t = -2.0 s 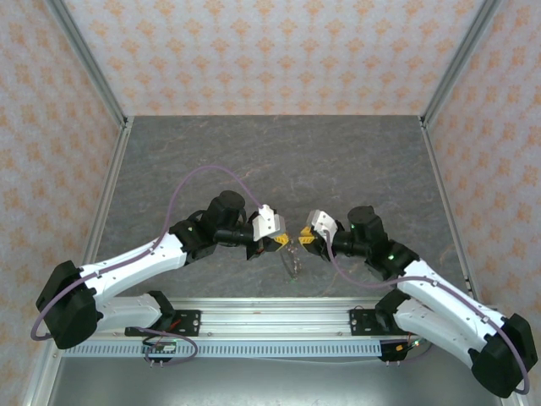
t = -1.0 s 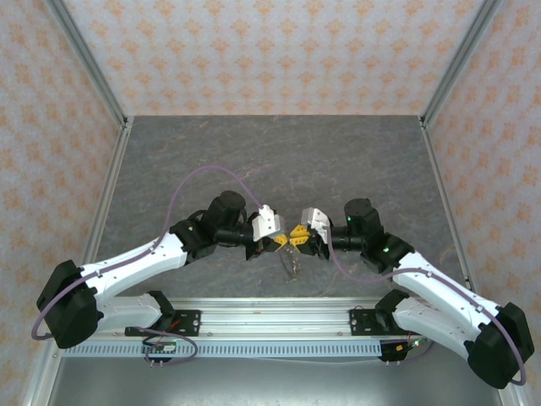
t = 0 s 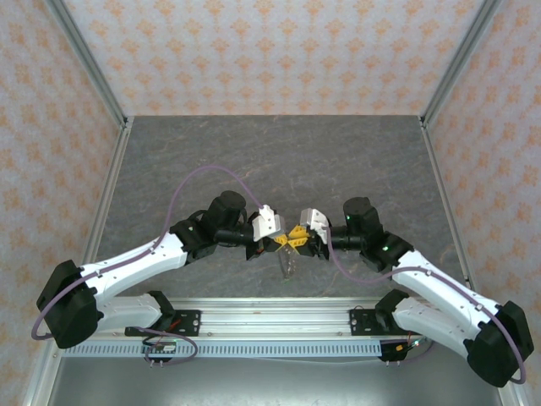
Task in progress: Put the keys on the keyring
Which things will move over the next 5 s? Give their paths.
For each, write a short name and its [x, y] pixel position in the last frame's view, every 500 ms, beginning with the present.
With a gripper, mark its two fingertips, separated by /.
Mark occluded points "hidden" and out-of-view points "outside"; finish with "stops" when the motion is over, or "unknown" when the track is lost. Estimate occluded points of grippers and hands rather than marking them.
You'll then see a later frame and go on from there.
key with green tag: [287, 277] [291, 280] [292, 281] [289, 283] [286, 284] [287, 283] [290, 279] [295, 276] [288, 279] [301, 279] [299, 276]

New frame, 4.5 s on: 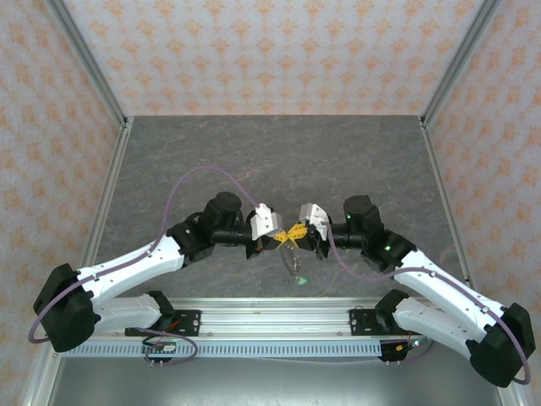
key with green tag: [301, 279] [299, 276] [297, 274] [296, 272] [296, 274] [296, 276] [290, 280] [288, 283] [289, 283] [289, 283] [284, 283]

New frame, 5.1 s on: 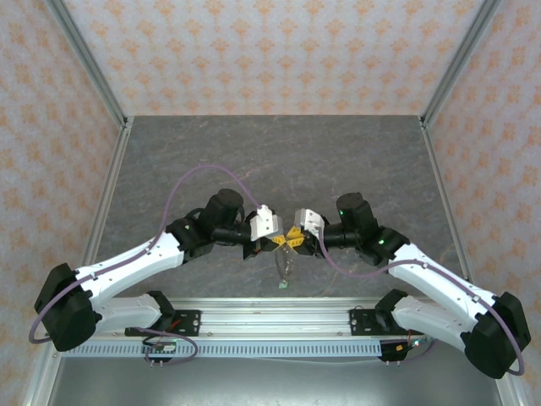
key with green tag: [283, 283] [286, 283] [289, 283] [288, 281] [288, 280] [293, 281] [291, 280] [294, 284] stops
robot's right gripper: [288, 243]/[288, 237] [286, 239]/[287, 237] [287, 238]/[287, 238] [287, 239]/[287, 239] [289, 235]/[290, 230] [287, 237]/[288, 235] [288, 239]/[289, 237] [289, 234]/[289, 233] [301, 221]/[301, 221] [288, 228]/[288, 228] [286, 233]/[287, 232]

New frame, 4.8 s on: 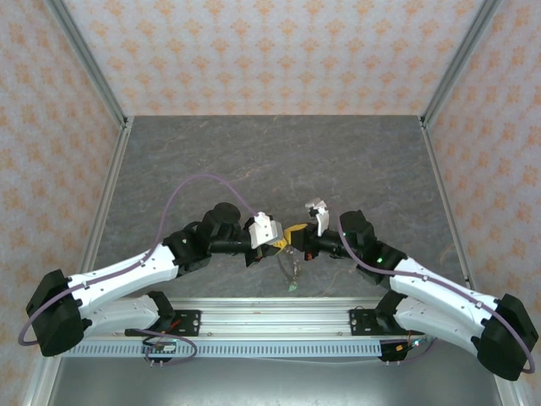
key with green tag: [292, 286] [291, 288] [289, 289] [285, 291] [281, 293] [283, 293] [288, 288] [286, 285] stops
key with purple tag: [290, 250] [288, 254] [286, 257] [285, 258] [284, 258] [284, 257] [283, 255] stops
robot's left gripper: [286, 243]/[286, 243] [284, 244]/[284, 244] [282, 250]/[282, 250] [282, 250]/[282, 250] [281, 251]/[281, 251] [281, 252]/[281, 252] [280, 245]/[280, 247] [279, 241]/[280, 244] [278, 243]/[278, 243] [278, 247]/[278, 247] [276, 249]/[276, 249]
robot's right gripper: [286, 232]/[286, 232] [296, 239]/[297, 237] [286, 250]/[287, 246] [286, 253]/[287, 247] [285, 251]/[285, 249] [282, 252]/[283, 247] [283, 245]/[283, 245] [283, 243]/[283, 243] [283, 243]/[283, 242] [290, 246]/[292, 242] [280, 246]/[281, 245]

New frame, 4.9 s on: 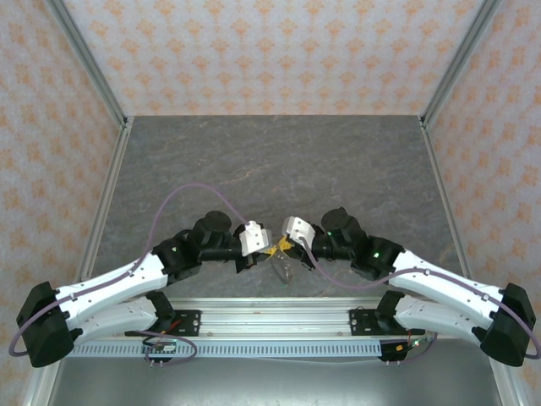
metal keyring plate: [279, 263] [273, 262] [267, 261] [260, 261] [265, 262] [269, 264] stops
key with green tag: [287, 282] [281, 281] [276, 280] [270, 279] [280, 273] [290, 266] [296, 262] stops
key with purple tag: [280, 255] hidden hidden hidden hidden hidden hidden [289, 238] stops
robot's left gripper: [276, 248]/[276, 248] [271, 237]/[271, 237] [251, 236]/[251, 236] [268, 245]/[268, 245] [288, 246]/[288, 246] [293, 250]/[293, 250] [282, 246]/[283, 248] [229, 218]/[243, 231] [185, 212]/[215, 221] [178, 213]/[210, 220] [174, 213]/[209, 219]
robot's right gripper: [280, 245]/[280, 244] [291, 241]/[294, 236] [302, 234]/[307, 229] [310, 232]/[315, 227] [314, 233]/[319, 229] [316, 234]/[321, 230] [318, 232]/[324, 228] [328, 218]/[346, 210] [353, 200]/[378, 198] [361, 201]/[383, 201] [362, 191]/[384, 192]

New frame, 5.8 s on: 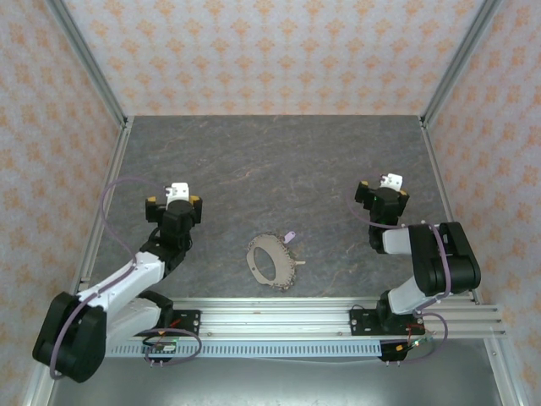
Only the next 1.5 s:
robot's left gripper: [156, 198]/[189, 198] [176, 190]/[206, 195] [173, 193]/[202, 196] [165, 188]/[195, 186]

